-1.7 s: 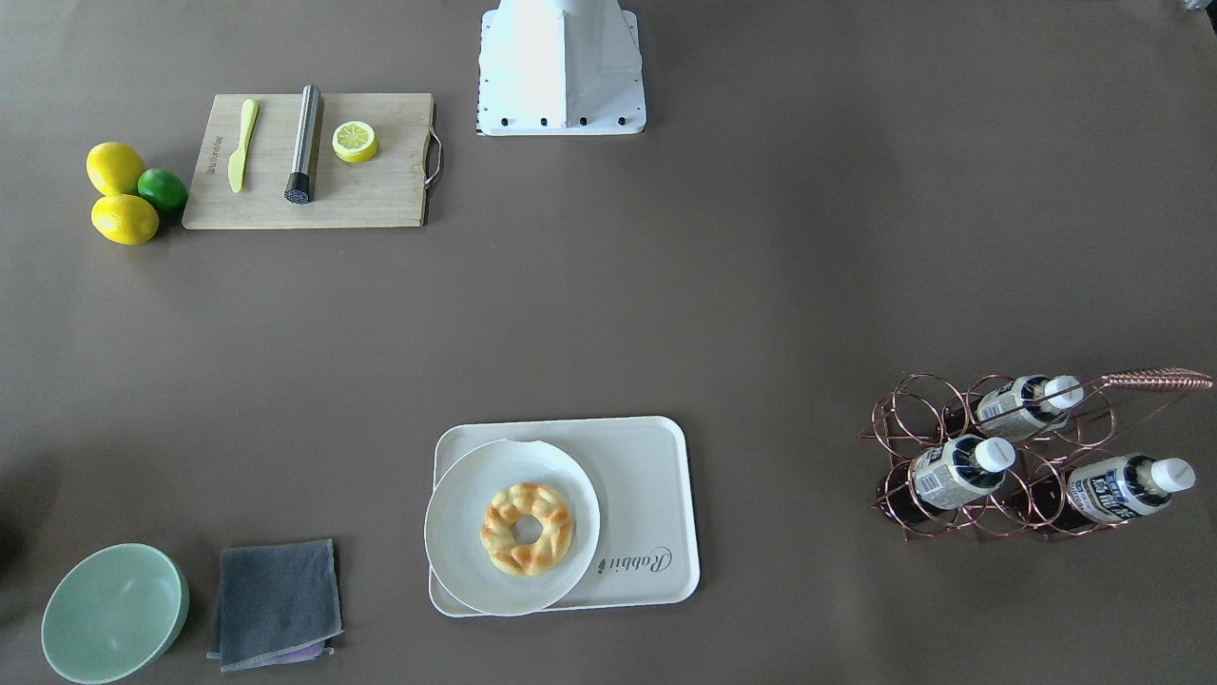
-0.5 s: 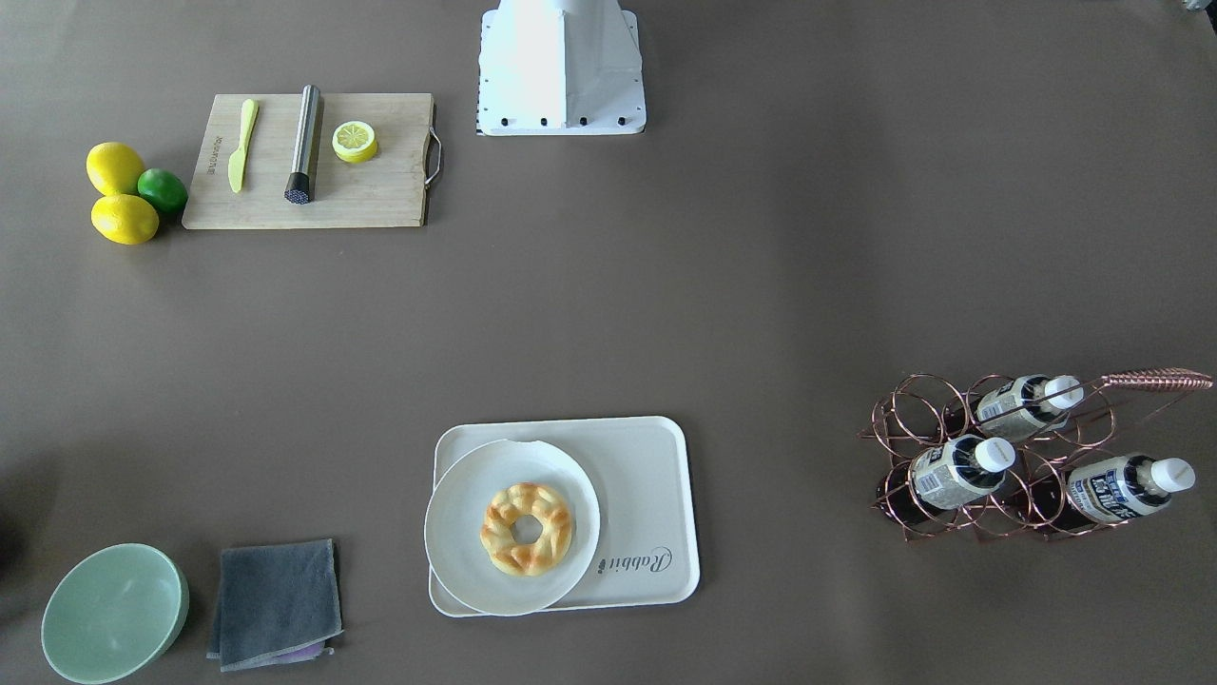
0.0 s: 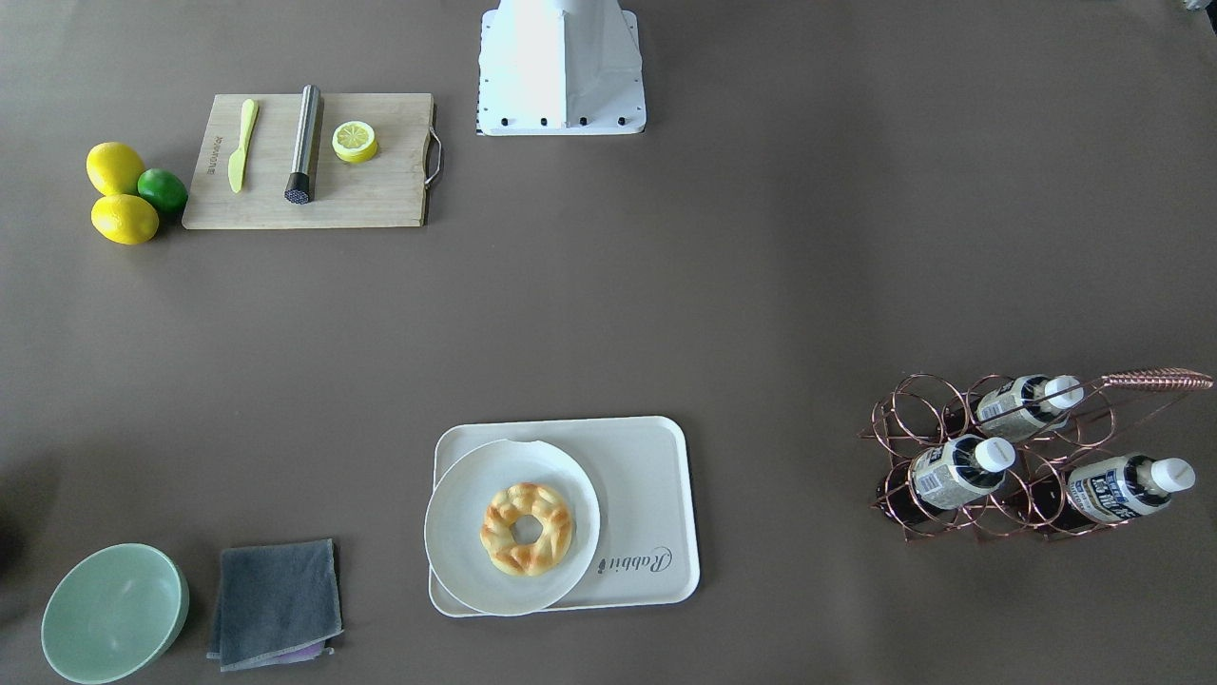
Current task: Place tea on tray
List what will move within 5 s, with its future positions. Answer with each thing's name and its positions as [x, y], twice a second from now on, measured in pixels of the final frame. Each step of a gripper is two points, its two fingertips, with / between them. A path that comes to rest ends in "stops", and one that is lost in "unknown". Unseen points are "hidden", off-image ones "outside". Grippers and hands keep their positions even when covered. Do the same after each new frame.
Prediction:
tea bottle with white cap: [1010, 407] [1010, 407] [1010, 407] [1010, 407] [1010, 407] [1010, 407] [1010, 407] [1010, 407] [1010, 407] [1027, 401] [1045, 395]
robot's left gripper: outside outside outside outside outside outside/[1141, 324] [1160, 370]/[1074, 359] [1132, 383]/[1049, 375] [1115, 390]/[1039, 382] [1083, 393]/[1036, 388] [1079, 391]/[1049, 388]

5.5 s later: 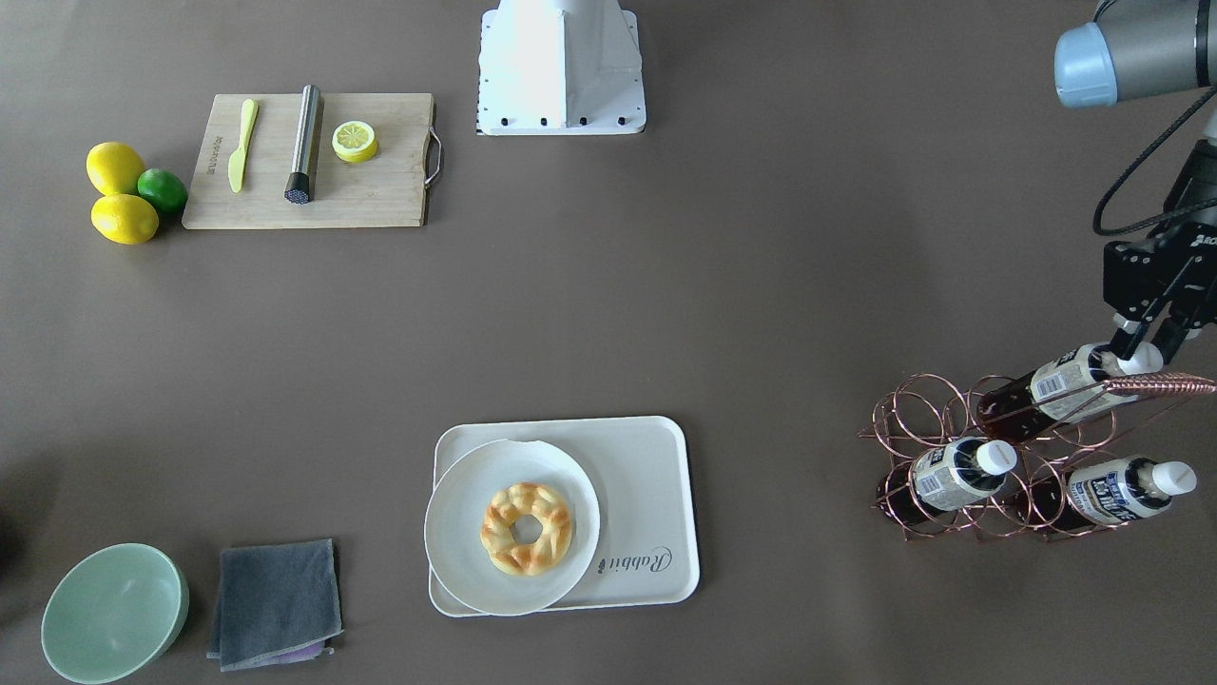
tea bottle with white cap: [1061, 390] [990, 352] [918, 313] [820, 285] [666, 279] [607, 267] [587, 257] [576, 252] stops
robot's left gripper: [1151, 362]/[1118, 358] outside/[1190, 268] [1079, 235]/[1046, 231] [869, 243]/[834, 238] [680, 241]/[651, 231] [621, 228]/[595, 216] [604, 217]/[579, 205] [591, 212]/[567, 201] [586, 211]/[563, 200] [588, 217]/[554, 201] [634, 210]/[564, 182]

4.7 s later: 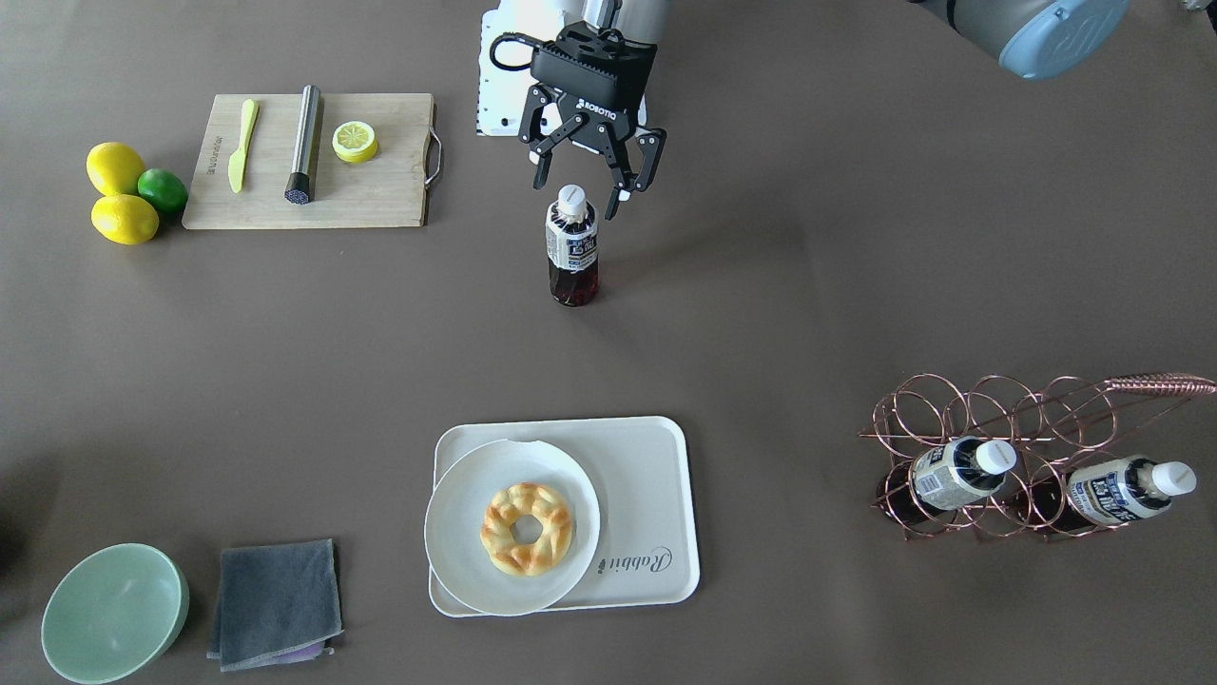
tea bottle with white cap: [572, 249] [572, 249] [572, 249] [572, 249] [572, 249] [572, 249] [572, 249] [587, 278] [604, 311] [633, 391] [654, 453]
robot's left gripper: [598, 215]/[544, 191] [677, 217]/[601, 189] [898, 234]/[807, 201] [1067, 260]/[977, 223] [1086, 265]/[997, 227] [1087, 264]/[997, 226] [1090, 264]/[1001, 227] [1092, 263]/[1004, 227] [1093, 263]/[1005, 227] [1146, 246]/[1061, 215] [1186, 214]/[1110, 184]
robot's right gripper: outside outside [140, 234]/[48, 253] [453, 177]/[371, 196] [592, 175]/[514, 188] [606, 186]/[534, 196] [593, 201]/[553, 204] [594, 206]/[565, 209] [613, 245]/[581, 247] [660, 370]/[624, 370] [680, 435]/[644, 435]

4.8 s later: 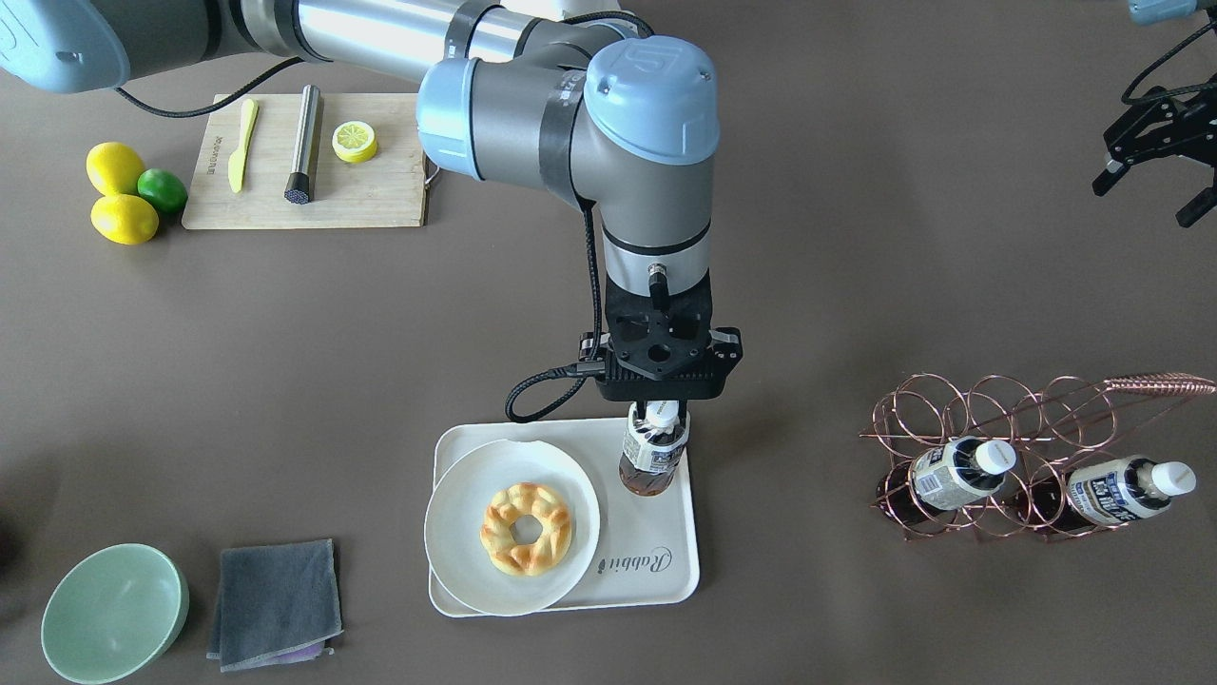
robot's left gripper: [1178, 223]/[1099, 193] [1188, 206]/[1113, 176] [1200, 195]/[1125, 166] [1205, 195]/[1130, 166] [1206, 196]/[1131, 167] [1215, 191]/[1144, 167] outside/[1167, 168] outside/[1174, 168] outside/[1175, 170] outside/[1178, 171] outside/[1191, 177]
robot's right gripper: [673, 419]/[638, 419] [686, 442]/[651, 441] [682, 444]/[647, 444] [683, 445]/[640, 444] [680, 423]/[589, 422] [428, 374]/[324, 384] [7, 329]/outside outside outside outside outside

